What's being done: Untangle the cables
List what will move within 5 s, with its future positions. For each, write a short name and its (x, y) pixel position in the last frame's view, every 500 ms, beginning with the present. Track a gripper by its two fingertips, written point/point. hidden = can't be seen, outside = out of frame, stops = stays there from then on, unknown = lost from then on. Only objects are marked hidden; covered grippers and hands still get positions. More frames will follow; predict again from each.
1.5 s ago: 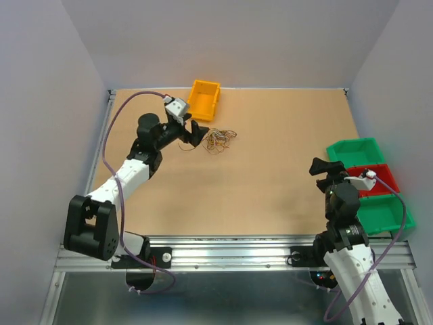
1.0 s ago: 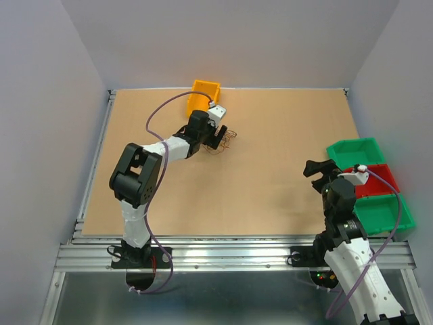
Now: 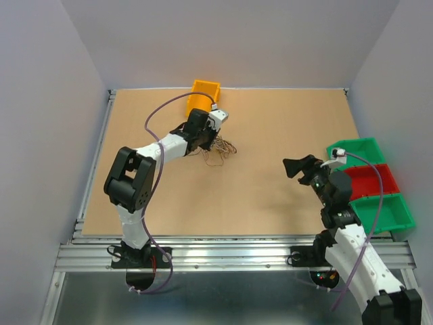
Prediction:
tangle of thin coloured cables: (218, 148) (224, 154) (230, 159) (230, 158) (220, 146) (235, 164) (234, 165) (229, 151) (203, 136) (227, 154) (238, 170)
thin white cable: (219, 146) (225, 151) (232, 156) (232, 155) (221, 142) (237, 159) (237, 161) (232, 147) (220, 137) (229, 149) (240, 163)
thin red cable: (220, 149) (226, 155) (232, 161) (232, 159) (222, 147) (236, 165) (236, 165) (231, 152) (204, 137) (230, 156) (241, 170)
thin dark brown cable: (220, 149) (227, 154) (233, 160) (234, 158) (224, 145) (239, 163) (241, 165) (245, 154) (248, 144) (237, 162) (249, 184)
robot's left gripper: (212, 142)/(212, 142) (228, 148)/(228, 148) (234, 159)/(234, 159) (226, 150)/(226, 150) (208, 131)/(208, 131) (234, 158)/(234, 158) (234, 161)/(234, 161) (228, 147)/(229, 148) (193, 124)/(194, 124) (227, 145)/(228, 145) (233, 155)/(233, 155)
robot's right gripper: (282, 160)/(297, 164) (254, 171)/(265, 169) (244, 167)/(253, 165) (265, 156)/(265, 156) (284, 156)/(292, 157) (252, 174)/(267, 169) (249, 170)/(250, 170) (267, 160)/(267, 160) (298, 156)/(298, 156) (268, 164)/(281, 162) (246, 177)/(258, 171)

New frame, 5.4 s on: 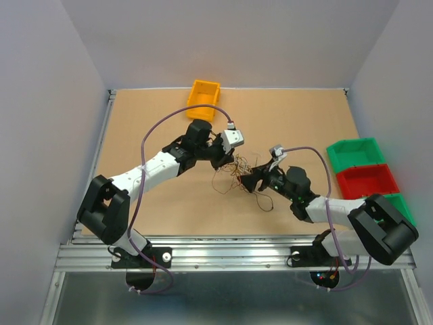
tangle of thin coloured cables: (239, 174) (226, 160) (219, 146) (197, 140) (190, 142) (208, 154) (217, 139) (174, 101) (193, 102) (219, 142) (228, 167)
thin white cable: (239, 167) (225, 153) (214, 143) (208, 134) (198, 142) (212, 151) (221, 127) (147, 32) (164, 58) (208, 114) (220, 149)
thin red cable: (241, 175) (230, 160) (230, 148) (219, 142) (192, 149) (206, 168) (223, 158) (213, 152) (260, 145) (253, 169) (252, 171)
thin dark brown cable: (252, 187) (237, 171) (232, 155) (227, 160) (187, 156) (195, 169) (206, 174) (189, 161) (155, 182) (177, 178) (177, 182)
robot's left gripper: (234, 160)/(235, 160) (216, 143)/(216, 143) (181, 125)/(181, 125) (162, 117)/(162, 117) (184, 119)/(184, 119) (214, 133)/(214, 133) (220, 104)/(220, 104) outside (132, 32)/(132, 32) (193, 89)/(193, 89) (214, 132)/(214, 132)
robot's right gripper: (236, 177)/(245, 170) (238, 161)/(238, 161) (254, 147)/(254, 147) (288, 153)/(296, 158) (282, 158)/(298, 164) (239, 175)/(253, 166) (204, 158)/(212, 149) (209, 164)/(209, 164) (244, 154)/(248, 153) (240, 168)/(255, 163) (249, 169)/(263, 167)

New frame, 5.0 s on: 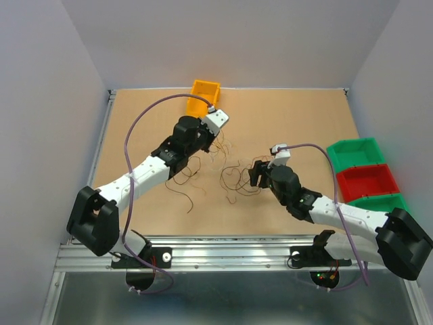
tangle of thin coloured cables: (228, 166) (235, 178) (234, 180) (234, 182) stops
thin white cable: (219, 148) (233, 166) (245, 156) (257, 147) (264, 138) (256, 134) (253, 132) (267, 114) (274, 99) (260, 98) (266, 88)
robot's left gripper: (214, 132)/(214, 132) (224, 147)/(224, 148) (225, 157)/(225, 158) (223, 156)/(227, 164) (214, 142)/(223, 155) (226, 148)/(234, 166) (236, 154)/(243, 169) (244, 163)/(249, 179) (249, 166)/(254, 181) (245, 156)/(253, 171) (258, 155)/(259, 157)
robot's right gripper: (249, 169)/(263, 167) (256, 167)/(269, 167) (255, 164)/(265, 164) (259, 150)/(259, 150) (278, 124)/(278, 124) (260, 117)/(260, 117) (256, 113)/(256, 113) (277, 89)/(277, 89) (286, 69)/(286, 69) (265, 72)/(265, 72) (272, 63)/(272, 63)

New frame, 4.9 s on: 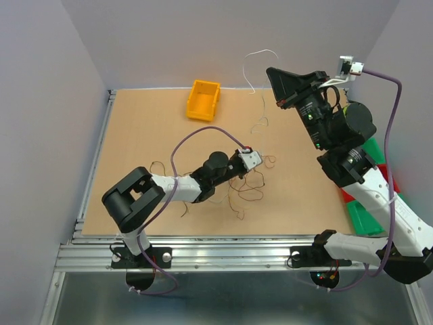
thin white cable: (260, 91) (303, 74) (321, 83) (341, 107) (356, 144) (358, 147) (371, 139) (373, 138) (366, 147) (357, 150) (351, 146)
green bin: (380, 213) (380, 213) (380, 213) (380, 213) (380, 213) (380, 213) (380, 213) (380, 213) (380, 213) (380, 213) (376, 205)
robot's left gripper: (257, 156)/(258, 158) (250, 152)/(251, 154) (233, 138)/(239, 145) (228, 134)/(235, 141) (228, 134)/(236, 142) (229, 134)/(236, 142) stops
robot's right gripper: (268, 66)/(268, 66) (333, 36)/(333, 36) (332, 48)/(332, 48) (368, 88)/(368, 88) (384, 136)/(384, 136) (395, 131)/(395, 131) (416, 120)/(416, 120) (418, 120)/(418, 120) (398, 145)/(398, 145) (373, 166)/(373, 166) (366, 165)/(367, 170)

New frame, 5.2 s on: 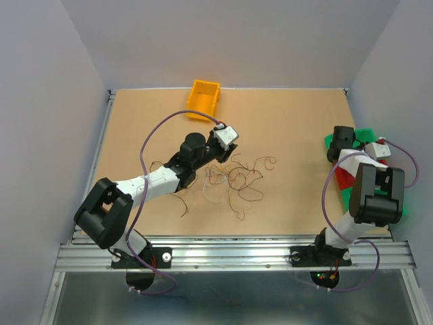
robot's left gripper: (230, 137)/(237, 145) (230, 137)/(237, 145) (231, 137)/(238, 145) (231, 137)/(238, 146) (231, 137)/(238, 146) (231, 137)/(238, 146) (230, 138)/(237, 147) (233, 145)/(239, 154) stops
robot's right gripper: (364, 161)/(367, 171) (367, 144)/(372, 159) (368, 149)/(372, 164) (368, 161)/(368, 161) (371, 148)/(371, 148) (364, 136)/(368, 153) (295, 131)/(311, 141) (277, 158)/(291, 162) (268, 164)/(284, 168) (257, 159)/(275, 162) (265, 161)/(265, 161)

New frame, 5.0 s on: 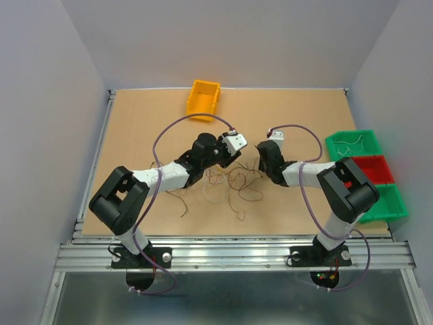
thin red cable: (258, 168) (267, 151) (278, 139) (290, 129) (301, 120) (357, 138) hidden (355, 156) hidden hidden hidden
robot's left gripper: (232, 145)/(238, 154) (231, 142)/(237, 151) (233, 144)/(239, 155) (240, 150)/(244, 163) (239, 154)/(243, 166) stops
robot's right gripper: (265, 161)/(265, 161) (276, 124)/(276, 124) (289, 104)/(289, 104) (304, 72)/(304, 72) (325, 58)/(325, 58) (375, 98)/(375, 98) (421, 116)/(421, 116) (402, 113)/(402, 113) (415, 87)/(415, 87) outside outside

